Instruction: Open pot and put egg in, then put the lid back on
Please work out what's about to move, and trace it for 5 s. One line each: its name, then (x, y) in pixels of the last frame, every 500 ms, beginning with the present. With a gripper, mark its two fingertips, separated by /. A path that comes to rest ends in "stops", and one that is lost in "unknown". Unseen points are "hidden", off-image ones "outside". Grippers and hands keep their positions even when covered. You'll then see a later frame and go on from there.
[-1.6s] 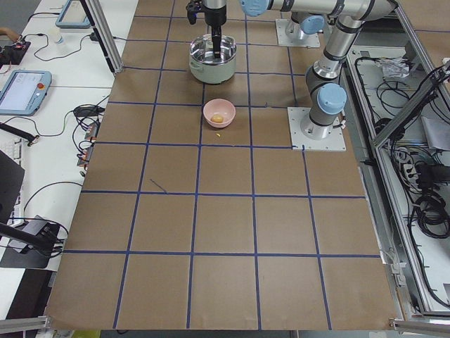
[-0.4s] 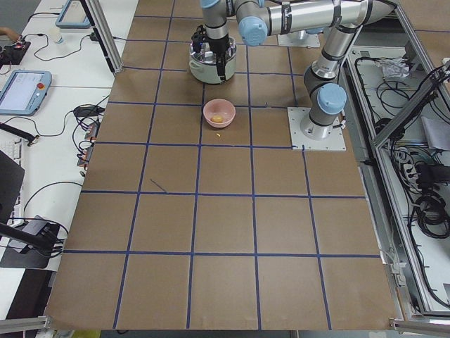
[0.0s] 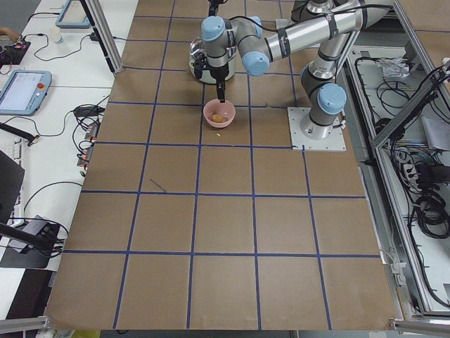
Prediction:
brown egg: (217, 119) (217, 119) (217, 119) (217, 119) (217, 119) (216, 119) (216, 119) (215, 118) (215, 116) (209, 97) (203, 76)
glass pot lid: (212, 48) (212, 48) (212, 48) (212, 46) (208, 32) (204, 17) (206, 8) (209, 1) (209, 1) hidden hidden
right gripper: (222, 102)/(221, 97) (221, 109)/(221, 105) (220, 117)/(220, 112) (221, 119)/(221, 114) (220, 120)/(220, 115) (219, 122)/(219, 116) (219, 122)/(219, 117) (220, 122)/(219, 117) (219, 122)/(217, 116) (213, 102)/(211, 97) (207, 81)/(205, 76)
left gripper: (212, 23)/(212, 18) (212, 32)/(212, 27) (212, 41)/(212, 36) (213, 43)/(213, 38) (208, 28)/(208, 24) (204, 13)/(204, 9) outside outside outside outside outside

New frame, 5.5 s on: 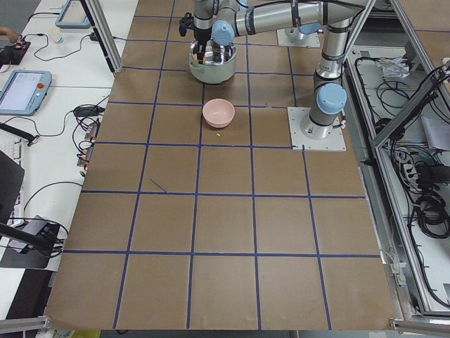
brown egg: (197, 56) (201, 56) (205, 56) (209, 56) hidden hidden hidden hidden hidden hidden hidden
right gripper: (200, 61)/(198, 56) (203, 60)/(201, 55) (205, 59)/(205, 54) (206, 58)/(207, 53) (201, 57)/(201, 52) (199, 57)/(200, 52) (204, 56)/(204, 51) (208, 54)/(208, 50) (211, 54)/(211, 50) (214, 54)/(214, 50) (216, 54)/(216, 50)

